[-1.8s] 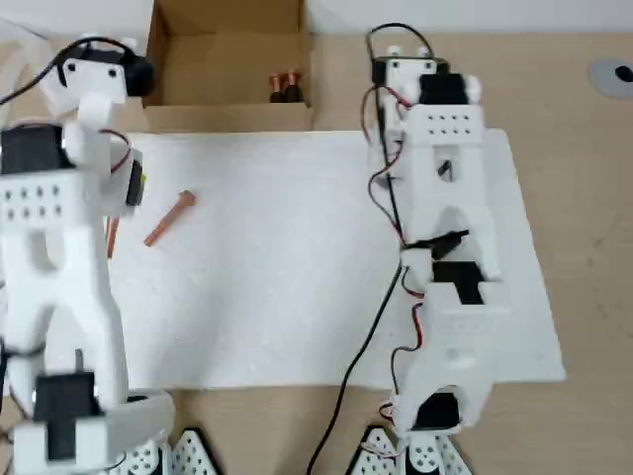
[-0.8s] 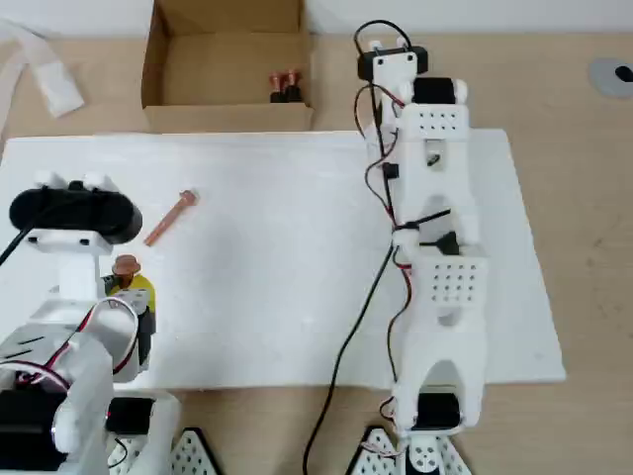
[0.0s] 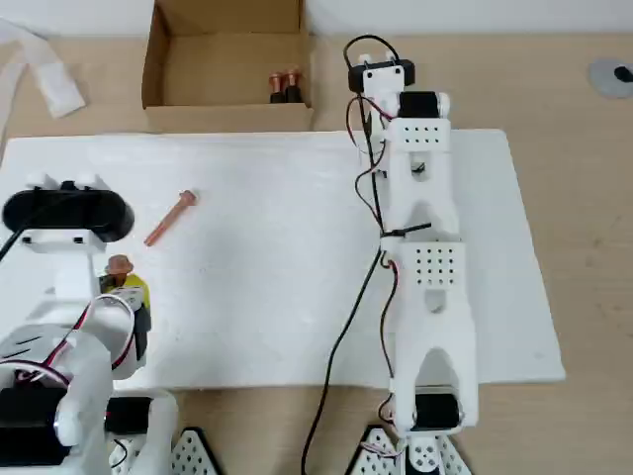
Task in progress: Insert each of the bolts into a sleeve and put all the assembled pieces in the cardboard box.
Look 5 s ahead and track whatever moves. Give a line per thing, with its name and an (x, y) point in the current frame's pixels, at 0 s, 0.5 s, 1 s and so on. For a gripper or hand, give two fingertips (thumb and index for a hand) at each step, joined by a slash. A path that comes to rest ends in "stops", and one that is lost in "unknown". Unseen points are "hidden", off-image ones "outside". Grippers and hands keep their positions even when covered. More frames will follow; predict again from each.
copper-colored bolt: (119, 277) (114, 278) (113, 278) (113, 278) (115, 278) (114, 270) (116, 252) (123, 225) (162, 195) (196, 192) (214, 203)
black sleeve: (396, 172) hidden hidden (404, 169) hidden hidden (469, 71) (469, 134) (327, 236) (316, 235) (296, 234)
left gripper: (110, 277)/(128, 275) (106, 278)/(123, 276) (104, 278)/(122, 276) (105, 278)/(122, 276) (106, 278)/(124, 277) (105, 270)/(123, 268) (107, 250)/(125, 248) (114, 223)/(131, 220) (159, 187)/(175, 187) (191, 178)/(210, 181) (199, 187)/(222, 190)
right gripper: (382, 171)/(409, 167) (394, 170)/(417, 169) (397, 169)/(417, 169) (393, 157)/(411, 156) (397, 100)/(416, 99) (420, 46)/(447, 45) (449, 65)/(482, 61) (427, 190)/(454, 179) (349, 239)/(370, 225) (303, 237)/(323, 222) (283, 235)/(302, 219)

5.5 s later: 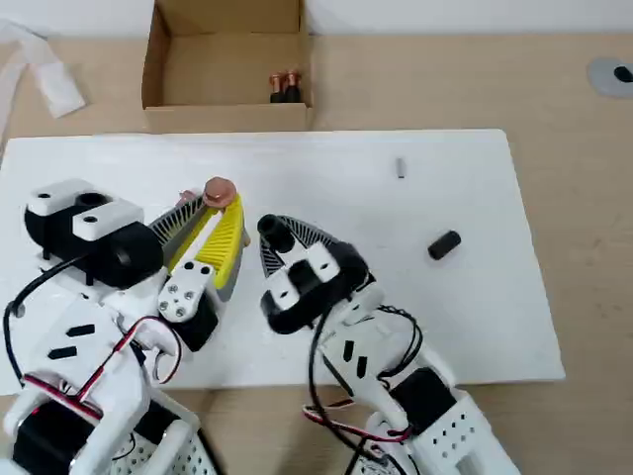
copper-colored bolt: (231, 214) (243, 213) (255, 213) (261, 209) (249, 192) (251, 189) (257, 196) (264, 210) (271, 225) hidden hidden
left gripper: (208, 196)/(233, 198) (219, 195)/(245, 197) (231, 195)/(257, 197) (237, 190)/(263, 192) (223, 173)/(249, 174) (225, 170)/(251, 171) (231, 176)/(257, 177) (239, 189)/(265, 190) (241, 198)/(272, 203) (204, 195)/(232, 199) (144, 186)/(160, 187)
right gripper: (262, 233)/(282, 217) (264, 232)/(282, 216) (266, 231)/(283, 215) (266, 230)/(282, 214) (261, 226)/(281, 210) (260, 227)/(279, 211) (261, 227)/(280, 210) (263, 228)/(280, 210) (263, 229)/(281, 210) (257, 174)/(275, 159) (246, 84)/(262, 73)

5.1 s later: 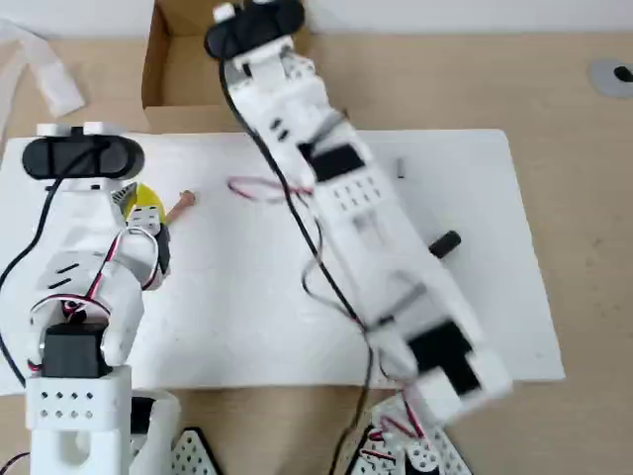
left gripper: (129, 184)/(141, 184) (130, 187)/(143, 187) (132, 190)/(145, 191) (133, 193)/(146, 194) (118, 214)/(135, 214) (115, 216)/(136, 215) (133, 210)/(156, 217) (149, 206)/(172, 218) (161, 202)/(183, 215) (164, 206)/(188, 220) (165, 205)/(187, 220)
right gripper: (243, 59)/(259, 50) (243, 66)/(260, 57) (246, 77)/(264, 67) (248, 87)/(270, 77) (256, 90)/(283, 78) (307, 84)/(334, 77) (345, 82)/(372, 76) (352, 82)/(379, 76) stops

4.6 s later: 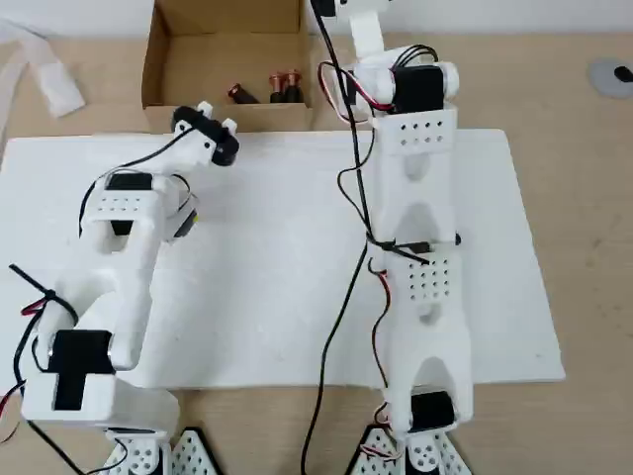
copper-colored bolt: hidden hidden hidden (159, 203) (141, 188) (153, 186) (152, 199) (149, 213) (148, 220) (148, 221) (152, 230)
left gripper: (164, 206)/(188, 221) (166, 205)/(186, 220) (169, 203)/(181, 211) (158, 189)/(171, 194) (136, 173)/(151, 175) (146, 182)/(163, 184) (144, 197)/(162, 198) (141, 211)/(160, 211) (140, 219)/(158, 219) (139, 220)/(158, 220) (143, 229)/(162, 229)
right gripper: (352, 82)/(379, 76) (352, 82)/(379, 76) (353, 83)/(380, 78) (360, 99)/(387, 93) (384, 148)/(413, 143) (429, 211)/(458, 214) (434, 230)/(462, 238) (433, 240)/(461, 251) stops

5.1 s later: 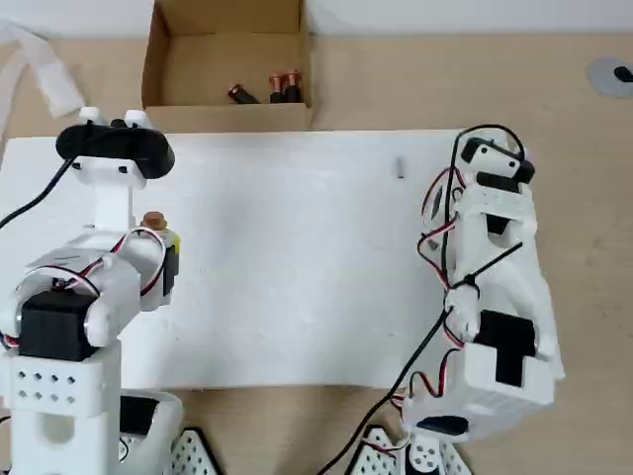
copper-colored bolt: (152, 232) (152, 232) (152, 232) (140, 238) (127, 243) (114, 246) (110, 251) (101, 261) (107, 270) (125, 275) (136, 287)
left gripper: (143, 231)/(162, 231) (143, 231)/(162, 231) (143, 231)/(162, 231) (132, 236)/(150, 236) (119, 241)/(137, 240) (106, 245)/(124, 243) (100, 247)/(119, 245) (87, 252)/(107, 249) (94, 260)/(114, 256) (116, 267)/(134, 264) (127, 284)/(143, 281)
right gripper: (431, 243)/(459, 254) (436, 222)/(467, 228) (477, 212)/(506, 221) (536, 229)/(559, 243) (552, 235)/(574, 251) (539, 234)/(562, 248) (521, 212)/(545, 224) (460, 232)/(489, 237) (411, 261)/(441, 259) (383, 286)/(411, 278) (377, 295)/(404, 286)

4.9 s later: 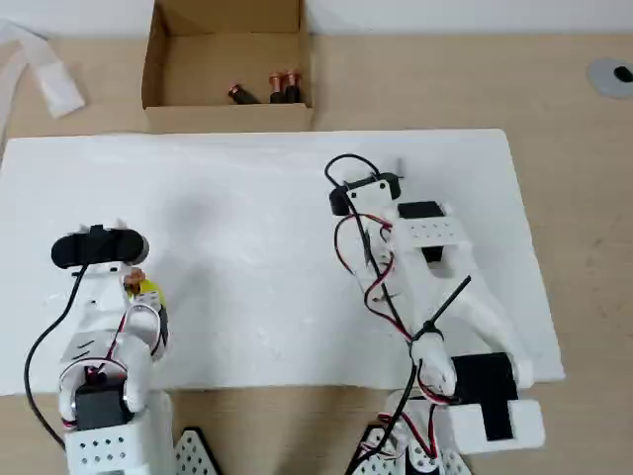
copper-colored bolt: (135, 285) (140, 293) stops
black sleeve: hidden hidden hidden hidden hidden hidden (627, 284) hidden hidden (403, 222) (403, 222)
left gripper: (126, 282)/(142, 279) (132, 292)/(148, 289) stops
human hand: outside outside outside outside outside outside (620, 296)/(613, 270) (412, 235)/(407, 210) (514, 287)/(512, 247) (576, 319)/(576, 269) outside

